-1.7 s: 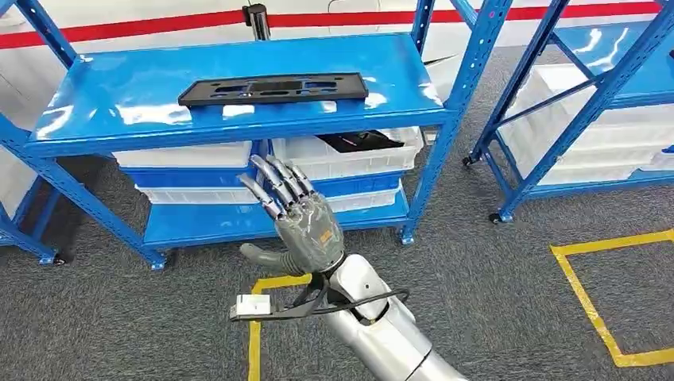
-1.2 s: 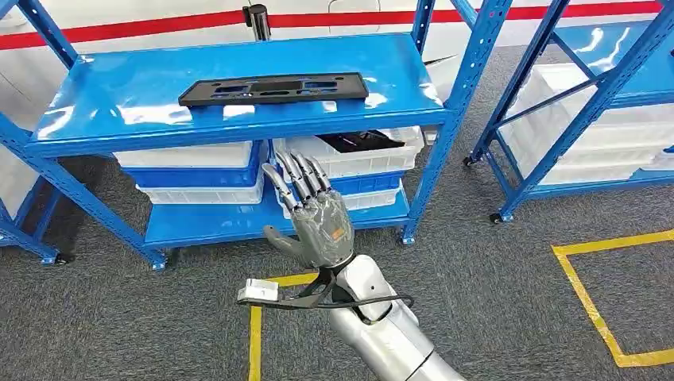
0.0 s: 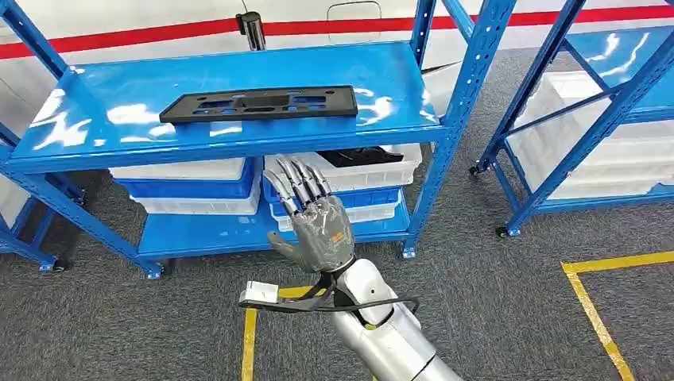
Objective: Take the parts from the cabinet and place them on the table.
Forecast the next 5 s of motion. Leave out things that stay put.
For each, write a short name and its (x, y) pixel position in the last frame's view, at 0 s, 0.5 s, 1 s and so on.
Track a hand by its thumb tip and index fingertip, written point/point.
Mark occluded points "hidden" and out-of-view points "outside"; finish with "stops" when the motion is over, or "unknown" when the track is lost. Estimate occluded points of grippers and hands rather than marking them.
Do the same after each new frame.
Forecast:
black license plate holder: (260, 104) (260, 122) (258, 139) (269, 153) (259, 169) (277, 181) (278, 193) (293, 200) (293, 200) (293, 200) (298, 196)
five-fingered robot hand: (270, 235)/(264, 172) (268, 235)/(264, 172) (266, 235)/(263, 173) (261, 236)/(256, 175) (253, 240)/(246, 177) (251, 238)/(241, 175) (255, 238)/(246, 176) (253, 245)/(238, 185) (258, 246)/(240, 186) (283, 231)/(271, 170) (301, 222)/(286, 163)

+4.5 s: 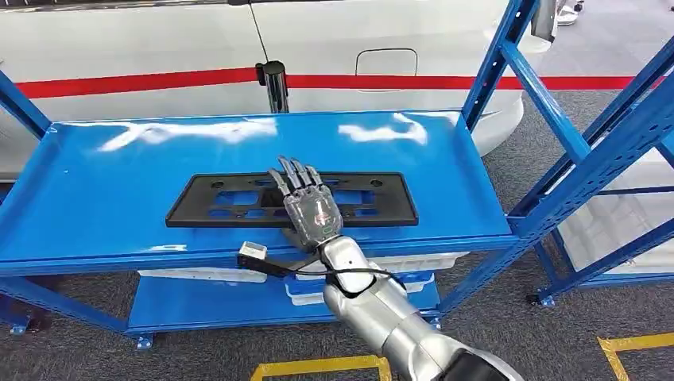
black license plate holder: (293, 200) (298, 196) (295, 193) (279, 170) (263, 147) (243, 113) (284, 101) (305, 101) (309, 105) (309, 108) (309, 116)
five-fingered robot hand: (283, 231)/(271, 170) (301, 222)/(286, 163) (298, 218)/(288, 183) (297, 209)/(287, 172) (296, 199)/(287, 160) (281, 175)/(289, 141) (284, 156)/(311, 139) (287, 155)/(318, 137) (288, 164)/(320, 144) (288, 174)/(319, 151) (290, 188)/(322, 165)

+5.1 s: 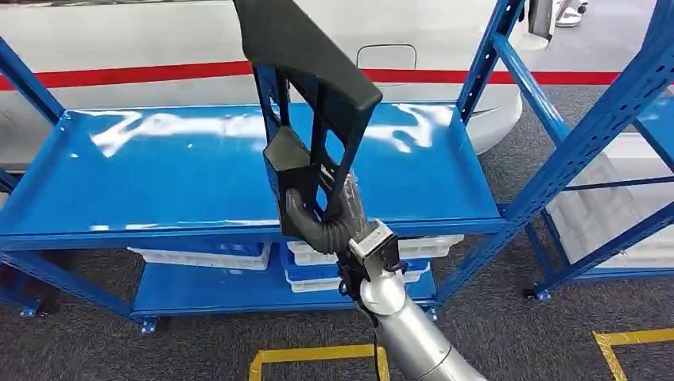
black license plate holder: (310, 118) (317, 124) (313, 129) (314, 130) (313, 131) (311, 133) (310, 135) (298, 149) (280, 162) (266, 153) (262, 152)
five-fingered robot hand: (291, 190)/(322, 168) (298, 199)/(329, 179) (296, 204)/(328, 185) (298, 205)/(330, 186) (298, 208)/(330, 188) (299, 211)/(330, 191) (299, 214)/(330, 194) (295, 230)/(324, 204) (285, 241)/(313, 206) (282, 227)/(308, 194) (281, 222)/(310, 192)

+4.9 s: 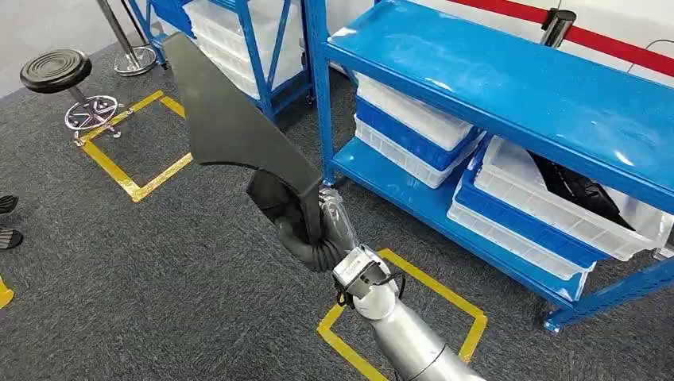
black license plate holder: (258, 150) (275, 159) (273, 167) (270, 163) (275, 178) (277, 181) (269, 187) (270, 188) (283, 181) (295, 175) (293, 175)
five-fingered robot hand: (280, 221)/(310, 190) (284, 229)/(311, 201) (278, 239)/(306, 211) (273, 238)/(301, 211) (280, 250)/(308, 220) (281, 255)/(310, 225) (281, 263)/(309, 232) (285, 259)/(310, 228) (287, 248)/(314, 220) (288, 238)/(316, 215) (284, 239)/(313, 215)
human hand on the right: outside outside outside outside outside (40, 120)/(48, 124) (80, 102)/(89, 107) (147, 79)/(155, 85) (203, 65)/(210, 72) (252, 55)/(257, 62) (284, 52)/(290, 59)

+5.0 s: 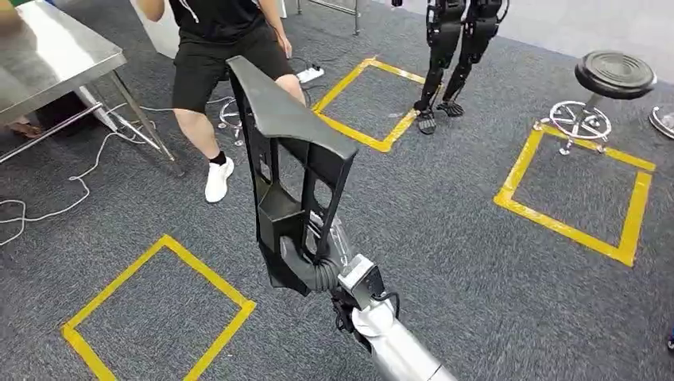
black license plate holder: (293, 175) (292, 177) (290, 175) (285, 181) (278, 183) (270, 186) (261, 186) (255, 185) (250, 181) (246, 187) (244, 185)
five-fingered robot hand: (284, 239)/(313, 215) (285, 241)/(314, 217) (283, 241)/(312, 217) (282, 246)/(311, 221) (277, 250)/(305, 225) (273, 252)/(300, 225) (265, 249)/(291, 223) (265, 248)/(291, 222) (260, 247)/(286, 223) stops
human hand on the right: (284, 52)/(290, 59) (335, 52)/(340, 60) (384, 55)/(388, 64) (453, 71)/(455, 80) (503, 87)/(504, 95) (542, 100)/(543, 108) (551, 102)/(552, 111) (563, 108)/(563, 116) (571, 112)/(571, 120) (584, 122)/(584, 131) (591, 132)/(592, 140)

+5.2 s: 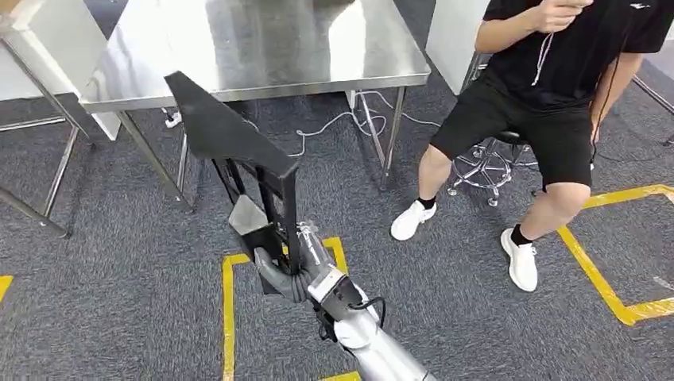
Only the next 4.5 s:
black license plate holder: (244, 182) (226, 172) (198, 121) (173, 94) (166, 83) (176, 90) (169, 90) (157, 87) (144, 83) (126, 79)
five-fingered robot hand: (258, 249)/(284, 226) (251, 241)/(275, 217) (234, 207)/(262, 179) (217, 188)/(242, 155) (208, 179)/(233, 147) (219, 176)/(241, 146) (216, 170)/(237, 140) (208, 162)/(229, 132) (199, 154)/(219, 124) (182, 145)/(202, 116)
human hand on the left: (581, 0)/(591, 3) (611, 0)/(619, 2) (646, 0)/(655, 2) (666, 2)/(671, 7) (671, 12)/(672, 19) outside outside outside outside outside
human hand on the right: (592, 136)/(593, 144) (609, 146)/(609, 156) (615, 150)/(615, 158) outside outside outside outside outside outside outside

